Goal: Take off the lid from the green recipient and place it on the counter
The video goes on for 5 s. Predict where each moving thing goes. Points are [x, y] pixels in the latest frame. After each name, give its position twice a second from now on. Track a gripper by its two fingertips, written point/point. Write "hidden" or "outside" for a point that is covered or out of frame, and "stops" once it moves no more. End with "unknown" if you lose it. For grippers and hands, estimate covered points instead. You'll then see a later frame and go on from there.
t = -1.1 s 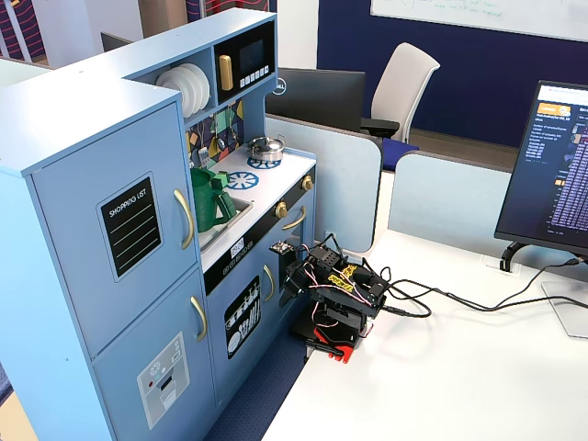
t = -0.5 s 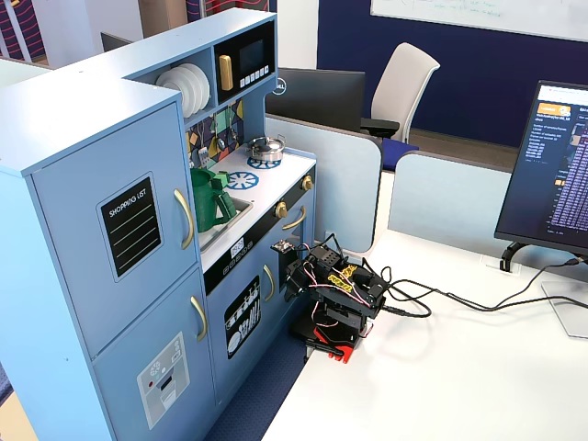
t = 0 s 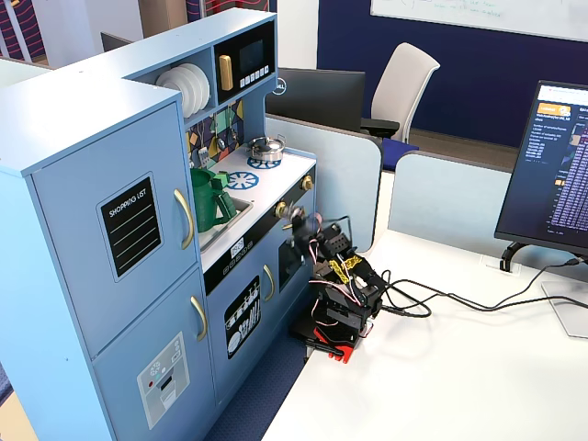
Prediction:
green lid: [203, 178] [203, 178] [203, 178] [203, 178] [203, 178] [203, 178] [203, 178] [203, 177] [220, 173] [237, 168] [251, 166]
black robot gripper: [296, 263]/[300, 259] [262, 200]/[275, 193] [242, 197]/[260, 180] [226, 194]/[247, 172] [216, 193]/[237, 171] [206, 192]/[226, 170] [207, 186]/[222, 170] [209, 180]/[219, 170] [227, 175]/[236, 167] [245, 170]/[254, 165] [258, 167]/[269, 163]

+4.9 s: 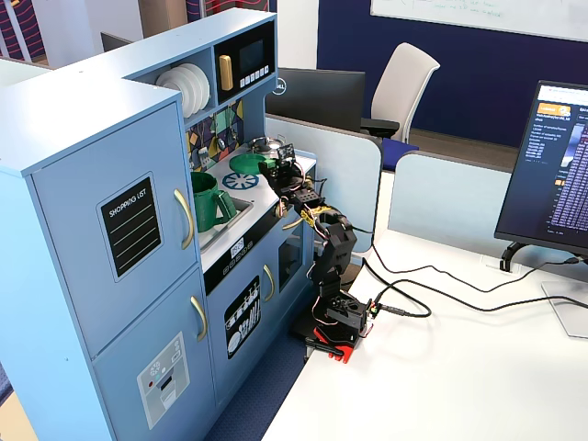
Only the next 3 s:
green lid: [251, 164] [250, 174] [249, 180] stops
black robot gripper: [259, 165]/[268, 163] [252, 173]/[271, 166] [252, 184]/[280, 174] [267, 225]/[286, 217] [281, 273]/[285, 269] [280, 289]/[284, 286] [279, 306]/[283, 302]

